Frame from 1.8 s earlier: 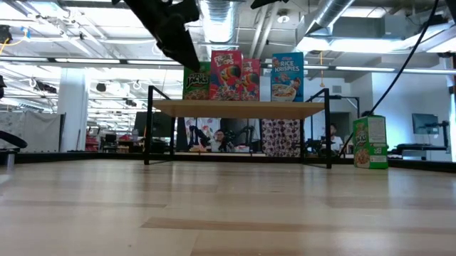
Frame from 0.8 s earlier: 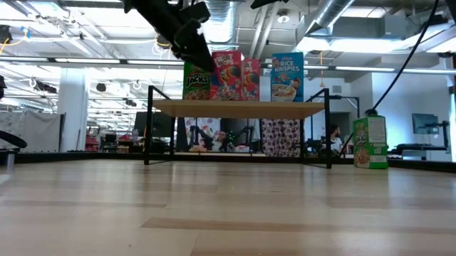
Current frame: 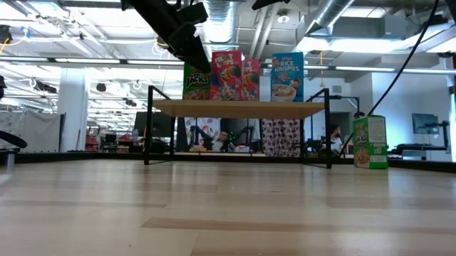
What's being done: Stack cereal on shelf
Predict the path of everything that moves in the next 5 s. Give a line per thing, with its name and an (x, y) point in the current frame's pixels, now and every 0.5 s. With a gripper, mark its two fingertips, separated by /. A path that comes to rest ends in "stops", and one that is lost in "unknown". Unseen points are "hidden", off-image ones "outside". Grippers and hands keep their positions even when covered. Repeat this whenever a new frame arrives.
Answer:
red Froot Loops box: (227, 75) (229, 75) (234, 76) (241, 76) stops
robot's left gripper: (208, 71)/(210, 71) (212, 68)/(214, 67) (215, 65)/(217, 64) (221, 74)/(223, 74) (224, 70)/(227, 69) (226, 70)/(228, 69) (228, 66)/(231, 65) (226, 68)/(229, 68) (201, 55)/(203, 55) (185, 52)/(187, 52) (181, 57)/(182, 56)
robot's right gripper: (244, 2)/(252, 14) (244, 2)/(252, 14) (244, 2)/(252, 14) (244, 2)/(252, 14) (245, 2)/(253, 15) (245, 2)/(252, 15) (245, 2)/(253, 15) (245, 2)/(252, 15) (256, 11)/(264, 23) (282, 26)/(291, 36) (310, 39)/(323, 49)

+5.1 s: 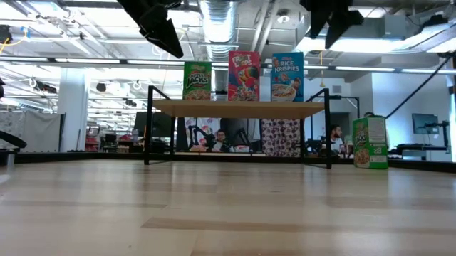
robot's right gripper: (311, 44)/(325, 54) (288, 60)/(303, 75) (285, 66)/(301, 78) (285, 64)/(301, 77) (264, 35)/(278, 56) outside/(268, 16) outside/(261, 17) (248, 24)/(264, 38) (253, 39)/(271, 51) (253, 53)/(272, 62) (258, 56)/(276, 64)

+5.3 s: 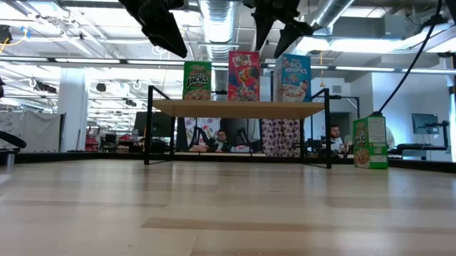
robot's left gripper: (186, 56)/(187, 53) (186, 56)/(186, 53) (184, 58)/(184, 55) (183, 59)/(183, 56) (195, 72)/(196, 70) (204, 81)/(208, 81) (213, 86)/(217, 86) (216, 84)/(220, 84) (221, 79)/(225, 79) (205, 86)/(209, 89) (187, 82)/(190, 84)
robot's right gripper: (256, 55)/(275, 63) (265, 35)/(280, 44) (299, 49)/(315, 51) (316, 51)/(333, 52) (326, 70)/(345, 70) (326, 81)/(345, 78) (326, 82)/(346, 79) (316, 80)/(336, 80) stops

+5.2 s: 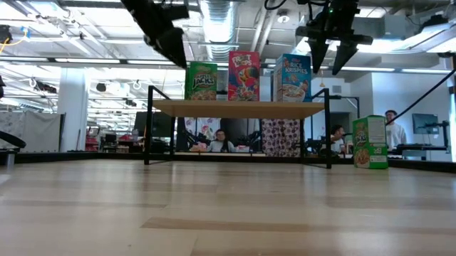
robot's left gripper: (182, 66)/(186, 68) (203, 21)/(207, 22) (216, 38)/(218, 41) (219, 56)/(221, 59) (210, 65)/(212, 69) (204, 71)/(205, 75) (204, 70)/(205, 75) (203, 66)/(204, 71) (205, 60)/(206, 65) (196, 42)/(199, 46) (185, 29)/(187, 31)
robot's right gripper: (313, 78)/(332, 80) (311, 67)/(330, 70) (311, 66)/(330, 70) (310, 65)/(329, 69) (310, 65)/(329, 69) (310, 65)/(329, 69) (310, 65)/(329, 69) (310, 65)/(329, 69) (310, 65)/(329, 69) (313, 62)/(331, 66) (352, 69)/(374, 71)

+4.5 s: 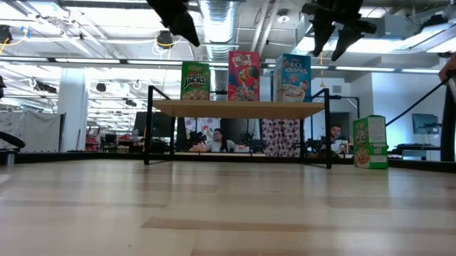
robot's left gripper: (196, 42)/(199, 46) (185, 29)/(187, 31) (173, 32)/(175, 34) (169, 36)/(171, 38) stops
robot's right gripper: (313, 62)/(331, 66) (352, 69)/(374, 71) (373, 81)/(400, 85) (373, 82)/(402, 86) (365, 89)/(400, 91) (363, 102)/(397, 100) (357, 123)/(390, 124) (355, 131)/(388, 131) (359, 136)/(383, 136) (359, 136)/(383, 136) (362, 136)/(379, 136)

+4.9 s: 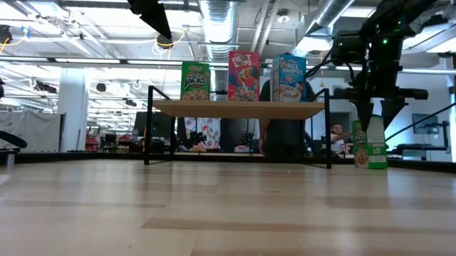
green Apple Jacks box: (369, 142) (370, 129) (366, 114) (328, 86) (270, 42) (253, 12) (245, 0) stops
robot's left gripper: (169, 36)/(171, 38) (169, 36)/(171, 38) (167, 38)/(169, 40) (167, 30)/(174, 33) outside (194, 1)/outside outside outside (233, 7)/outside outside outside
robot's right gripper: (362, 136)/(379, 136) (369, 123)/(386, 123) (370, 101)/(388, 104) (335, 73)/(350, 85) (279, 15)/(284, 36) outside/(273, 5) outside stops

